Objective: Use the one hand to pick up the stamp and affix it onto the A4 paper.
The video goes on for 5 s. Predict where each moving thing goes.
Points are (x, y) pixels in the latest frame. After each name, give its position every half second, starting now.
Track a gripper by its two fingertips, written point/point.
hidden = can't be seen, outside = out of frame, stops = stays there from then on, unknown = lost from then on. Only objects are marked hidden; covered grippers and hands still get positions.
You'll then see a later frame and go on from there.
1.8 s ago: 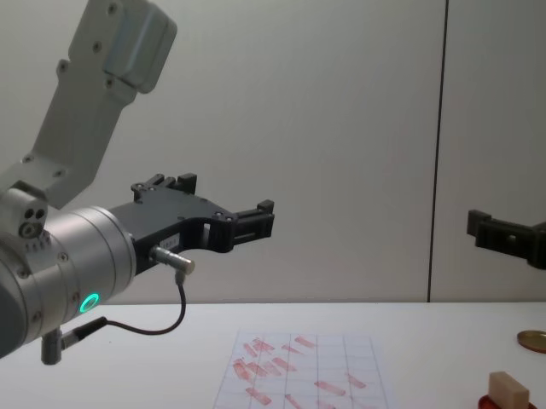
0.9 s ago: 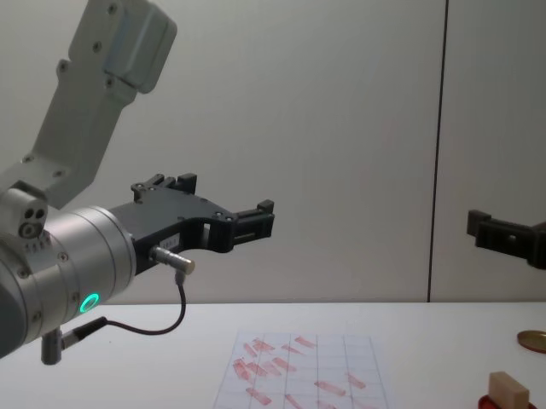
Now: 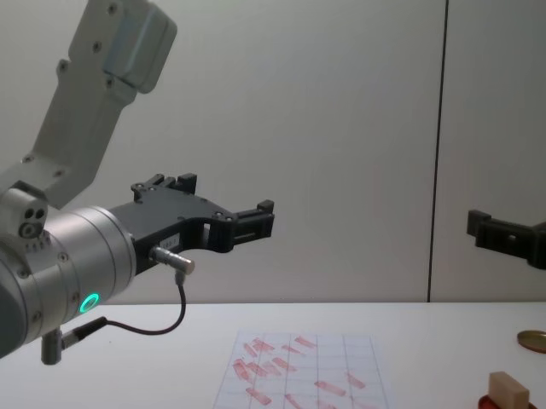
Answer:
wooden stamp: (508, 393) (508, 393) (508, 393) (508, 393) (508, 393) (508, 393) (508, 393) (508, 393) (507, 395) (505, 390) (481, 352)
right gripper: (473, 222)/(544, 204) (473, 225)/(544, 207) (487, 267)/(544, 247) (495, 304)/(544, 282) (499, 337)/(544, 312) (495, 363)/(544, 337) (487, 382)/(544, 356) (487, 395)/(540, 372) (493, 403)/(527, 389) (493, 400)/(514, 388) (471, 361)/(492, 351)

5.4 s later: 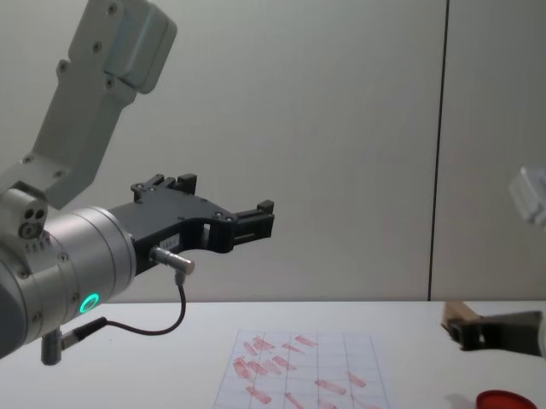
wooden stamp: (462, 322) (409, 346) (375, 372) (356, 398) (352, 401) (352, 405) (357, 406) (358, 377) (373, 296) (419, 282) (486, 313)
right gripper: (453, 330)/(473, 321) (400, 355)/(421, 346) (366, 382)/(389, 371) (346, 407)/(370, 398) (342, 407)/(367, 400) (343, 407)/(368, 404) (348, 407)/(373, 406) (351, 390)/(373, 378) (364, 308)/(386, 298) (409, 293)/(431, 284) (476, 323)/(497, 314)

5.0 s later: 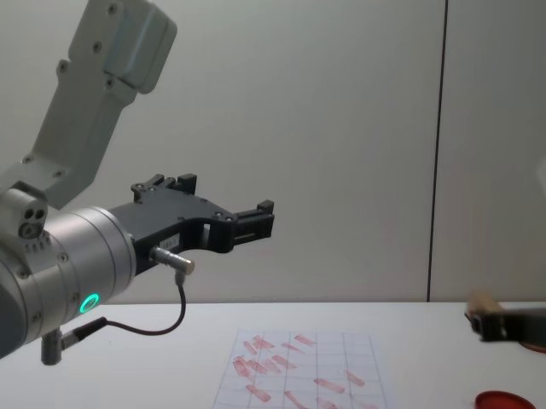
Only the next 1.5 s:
wooden stamp: (486, 313) (511, 359) (509, 381) (508, 391)
right gripper: (476, 323)/(497, 314) (501, 369)/(521, 360) (491, 386)/(531, 376) (479, 377)/(542, 359)

